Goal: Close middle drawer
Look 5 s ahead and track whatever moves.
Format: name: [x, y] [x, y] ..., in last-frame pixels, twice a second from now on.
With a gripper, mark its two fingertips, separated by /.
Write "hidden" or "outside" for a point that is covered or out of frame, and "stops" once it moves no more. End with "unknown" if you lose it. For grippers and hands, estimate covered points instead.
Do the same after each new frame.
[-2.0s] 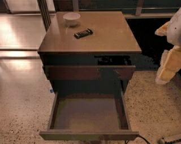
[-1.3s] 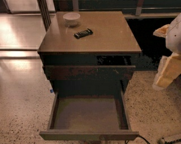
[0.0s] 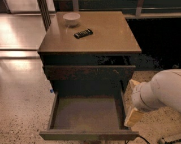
robot gripper: [130, 81]/[126, 125] [130, 83]/[125, 127] [127, 91]/[121, 131] [124, 98]/[118, 134] [122, 102]/[117, 134] [120, 107]/[117, 134] [118, 113]/[116, 129] [117, 118]/[117, 123] [117, 120]/[117, 122] [118, 125]/[118, 128] [119, 130]/[119, 133]

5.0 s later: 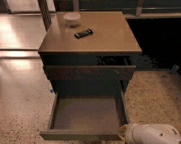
grey drawer: [89, 115] [89, 115] [89, 115] [89, 115] [89, 115] [89, 114] [89, 112] [89, 109] [89, 109] [89, 109] [89, 107]
robot gripper: [119, 130]/[119, 133] [118, 134]/[118, 136] [118, 135]/[117, 138] [117, 137]/[117, 140] [117, 140]/[116, 142] [115, 136]/[115, 138] [113, 132]/[113, 134] [111, 127]/[111, 129] [110, 129]/[110, 131] [108, 131]/[108, 133] [107, 130]/[107, 132]

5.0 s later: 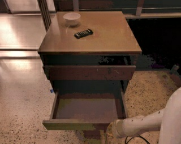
grey drawer: [89, 107] [89, 104] [89, 103] [89, 102] [89, 98] [89, 95] [89, 95] [89, 94] [89, 91] stops
robot gripper: [107, 130]/[107, 132] [107, 126]/[107, 128] [107, 124]/[107, 126] [107, 120]/[107, 122] [108, 114]/[108, 116] [108, 110]/[108, 112] [108, 110]/[108, 112] [107, 109]/[107, 111] [107, 105]/[107, 107] stops

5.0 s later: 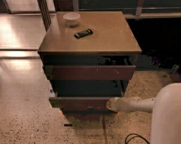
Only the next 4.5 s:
grey drawer: [89, 91] [89, 89] [89, 87] [89, 86] [89, 86] [89, 84] stops
robot gripper: [106, 104]/[106, 107] [106, 101]/[106, 104] [105, 99]/[105, 102] [105, 97]/[105, 99] [104, 96]/[104, 99] [104, 94]/[104, 96] [105, 93]/[105, 95] [109, 92]/[109, 94] [115, 90]/[115, 93] [116, 90]/[116, 93]

